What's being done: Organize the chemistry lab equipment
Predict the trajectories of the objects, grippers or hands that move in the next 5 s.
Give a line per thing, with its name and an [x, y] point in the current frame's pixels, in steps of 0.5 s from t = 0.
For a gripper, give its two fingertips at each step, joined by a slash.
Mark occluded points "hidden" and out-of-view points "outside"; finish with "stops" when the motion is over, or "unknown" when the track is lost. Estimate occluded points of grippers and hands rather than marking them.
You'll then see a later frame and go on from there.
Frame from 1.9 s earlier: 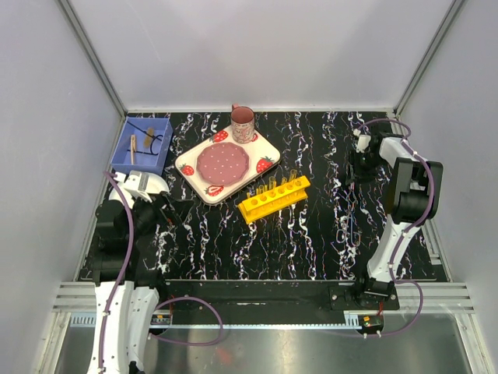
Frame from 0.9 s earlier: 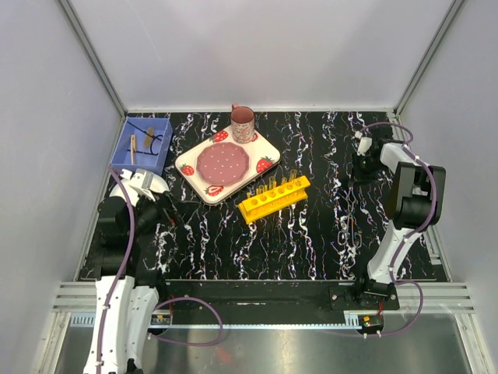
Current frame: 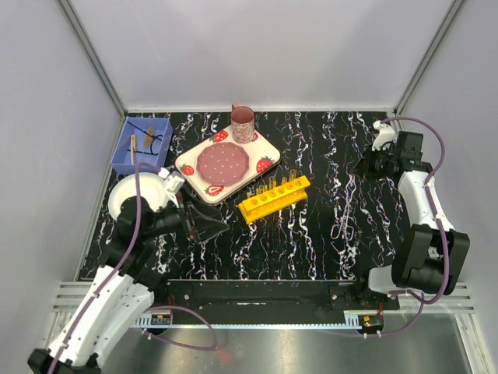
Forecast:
metal crucible tongs: [345, 211] [338, 211] [332, 212] [332, 212] [333, 213] [321, 220] [277, 218] [195, 175] [151, 148] [145, 148] [145, 151]
robot's left gripper: [220, 211]/[229, 223] [283, 230]/[297, 250] [312, 211]/[335, 226] [321, 216]/[338, 225] [331, 217]/[331, 217] [322, 225]/[322, 225] [289, 233]/[289, 233] [187, 171]/[187, 171] [146, 135]/[146, 135] [138, 144]/[138, 144] [138, 145]/[138, 145]
robot's right gripper: [354, 171]/[354, 171] [342, 174]/[343, 174] [338, 175]/[339, 175] [337, 175]/[337, 175] [337, 175]/[337, 175] [332, 178]/[342, 174] [334, 183]/[349, 169] [338, 182]/[354, 169] stops

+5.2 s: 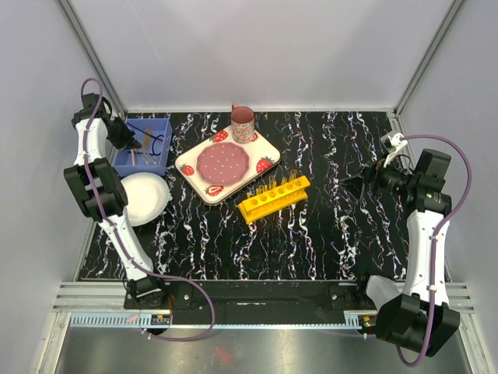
robot's left gripper: [140, 145]/[140, 145] [140, 148]/[142, 146] [127, 145]/[141, 131] [150, 146]/[170, 137] [159, 169]/[182, 170] [158, 176]/[181, 179] [161, 179]/[184, 185] [157, 188]/[182, 196] [156, 189]/[181, 197] stops
robot's right gripper: [340, 181]/[356, 170] [340, 181]/[356, 170] [341, 181]/[358, 170] [346, 177]/[365, 161] [350, 176]/[372, 163] [377, 154]/[410, 154] [383, 152]/[417, 154] [383, 151]/[416, 155] [382, 149]/[415, 154] stops

